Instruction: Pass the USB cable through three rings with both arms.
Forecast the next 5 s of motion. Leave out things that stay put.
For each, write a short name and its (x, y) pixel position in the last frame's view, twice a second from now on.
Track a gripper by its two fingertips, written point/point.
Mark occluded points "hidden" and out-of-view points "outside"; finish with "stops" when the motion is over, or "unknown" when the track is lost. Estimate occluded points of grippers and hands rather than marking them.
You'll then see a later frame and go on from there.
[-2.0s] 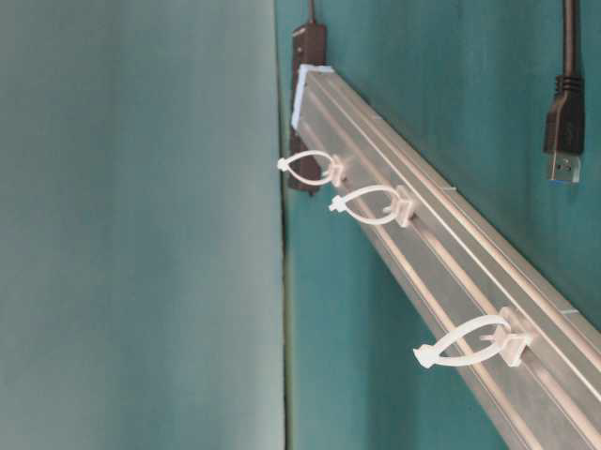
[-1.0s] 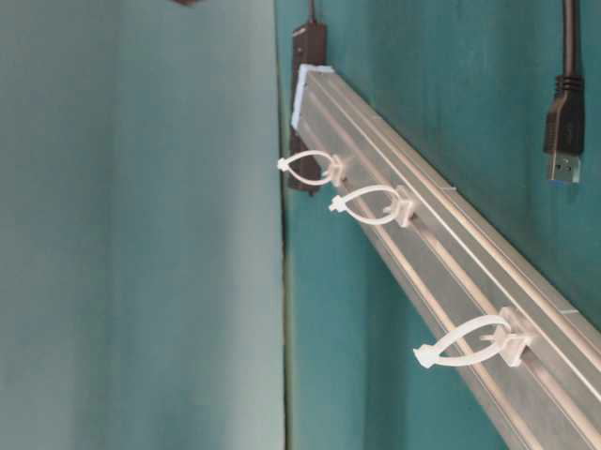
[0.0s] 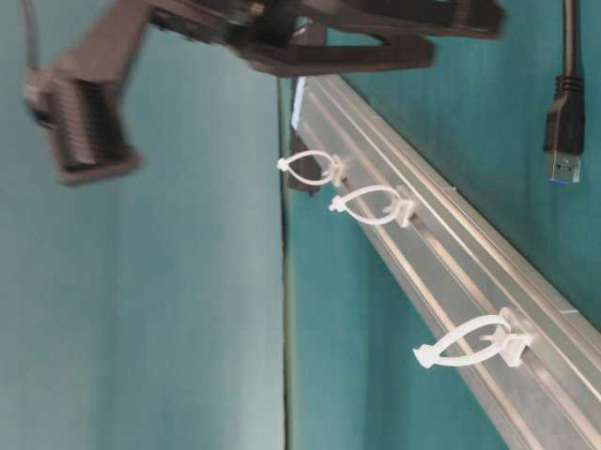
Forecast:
black USB cable: (566, 105) (566, 105) (566, 105) (569, 105) (582, 103) (400, 103) (199, 86) (163, 75) (214, 74) (259, 70) (274, 86)
right gripper: (434, 53)/(501, 21) (523, 62)/(599, 24) (535, 65)/(599, 31) (550, 64)/(599, 36) (586, 54)/(599, 37) (414, 53)/(421, 39) (215, 39)/(220, 27) (169, 45)/(172, 35) (218, 68)/(221, 58) (273, 85)/(276, 77) (291, 110)/(294, 102)

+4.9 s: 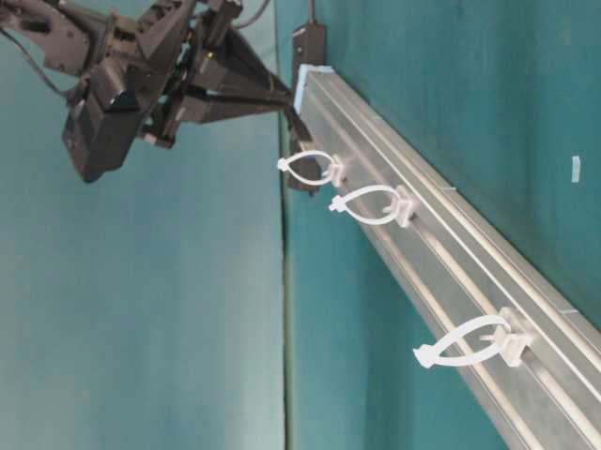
black USB cable: (272, 82) (279, 100) (284, 111) (288, 118) (289, 119) (291, 118) (293, 117) (293, 118) stops
right gripper: (289, 106)/(293, 98) (297, 127)/(301, 119) (304, 144)/(307, 136) (309, 153)/(312, 144) (308, 153)/(311, 144) (309, 151)/(313, 143) (313, 149)/(316, 142) (313, 152)/(316, 144) (312, 154)/(316, 146) (312, 155)/(316, 147) (311, 155)/(321, 142)
left gripper: outside outside outside outside (170, 284)/(181, 296) (220, 241)/(228, 252) (296, 178)/(299, 187) (315, 172)/(315, 182) (330, 171)/(327, 182) (336, 175)/(332, 185) (337, 176)/(334, 187)

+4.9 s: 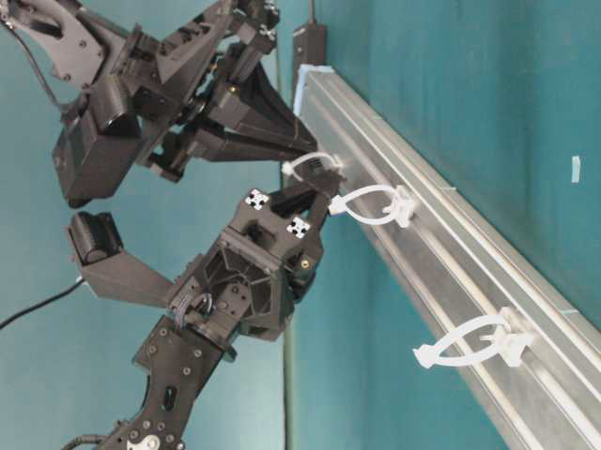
black USB cable: (294, 121) (293, 132) (278, 139) (281, 141) (284, 142) (286, 143) (292, 140) (299, 129) (310, 117) (321, 116) (326, 124)
right gripper: (314, 154)/(317, 145) (300, 158)/(334, 127) (265, 163)/(306, 128) (250, 185)/(293, 151) (274, 190)/(299, 170) (302, 190)/(308, 182) (314, 184)/(321, 175) (323, 170)/(330, 161) (338, 162)/(343, 152) (352, 159)/(357, 151) (358, 168)/(364, 158)
left gripper: (336, 173)/(332, 185) (339, 188)/(341, 199) (319, 201)/(325, 214) (306, 207)/(314, 220) (303, 208)/(311, 221) (301, 208)/(310, 224) (299, 216)/(311, 246) (289, 275)/(309, 317) (262, 356)/(279, 384) (231, 382)/(255, 404) (209, 421)/(239, 434)

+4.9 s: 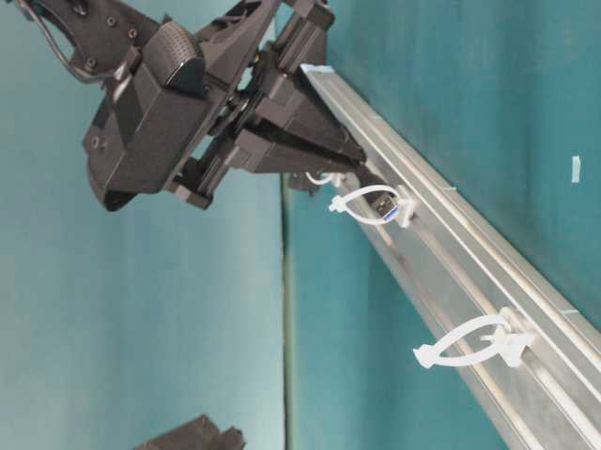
black USB cable: (327, 123) (321, 130) (320, 130) (329, 136) (335, 146) (334, 150) stops
right gripper: (360, 167)/(365, 157) (347, 176)/(352, 167) (347, 175)/(352, 165) (361, 182)/(367, 172) (371, 192)/(377, 182) (369, 195)/(376, 185) (366, 196)/(373, 186) (363, 198)/(371, 188) (362, 198)/(370, 187) (364, 196)/(371, 186) (360, 193)/(380, 172)
left gripper: (210, 420)/(239, 433) (200, 433)/(231, 442) (198, 438)/(231, 446) (199, 438)/(231, 447) (199, 417)/(233, 427) (247, 355)/(274, 368) (336, 274)/(350, 291) (385, 223)/(387, 246) (390, 213)/(389, 235) (388, 210)/(390, 229) (393, 211)/(395, 230)

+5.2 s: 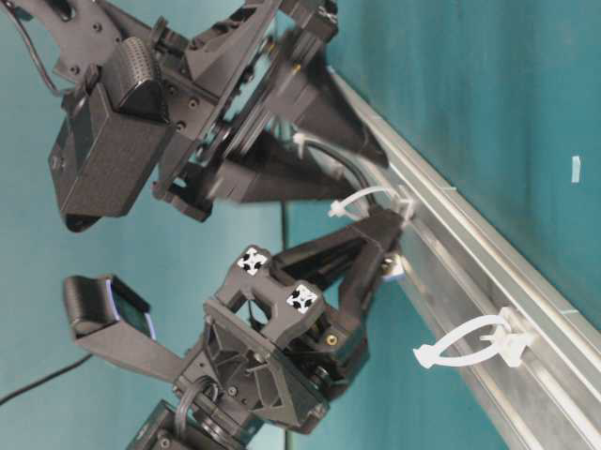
black USB cable: (332, 154) (333, 164) (341, 190) (340, 189) (341, 187) (343, 181) (344, 179) (352, 190) (365, 207) (378, 223) (381, 235)
right gripper: (357, 192)/(387, 163) (318, 210)/(370, 160) (310, 217)/(364, 170) (327, 262)/(383, 221) (354, 269)/(373, 255) (376, 254)/(385, 246) (386, 252)/(394, 242) (405, 268)/(413, 257) (433, 290)/(443, 277) (462, 311)/(473, 298) (471, 329)/(482, 317)
left gripper: (397, 213)/(398, 232) (392, 232)/(397, 247) (377, 283)/(387, 297) (362, 279)/(371, 293) (362, 280)/(370, 293) (350, 281)/(366, 307) (327, 376)/(355, 396) outside outside outside outside

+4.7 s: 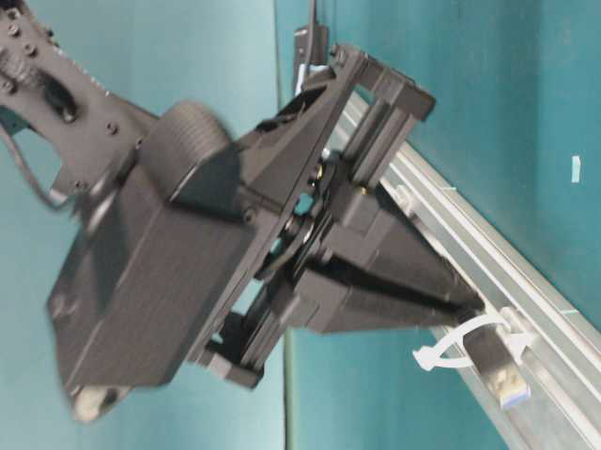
black USB cable: (382, 229) (381, 238) (380, 242) (379, 243) (379, 244) (380, 244) (383, 244) (387, 241) (392, 235) (389, 234) (385, 229)
right gripper: (472, 319)/(484, 306) (470, 335)/(481, 323) (467, 343)/(478, 331) (465, 345)/(476, 332) (463, 346)/(473, 333) (463, 345)/(474, 332) (466, 341)/(478, 330) (457, 346)/(485, 312) (404, 343)/(464, 285) (323, 310)/(386, 280) (277, 262)/(325, 247)
left gripper: outside outside outside outside (494, 375)/(504, 399) (501, 371)/(509, 392) (513, 364)/(517, 381) (518, 378)/(523, 396) (530, 410)/(537, 429) (539, 427)/(548, 445) outside

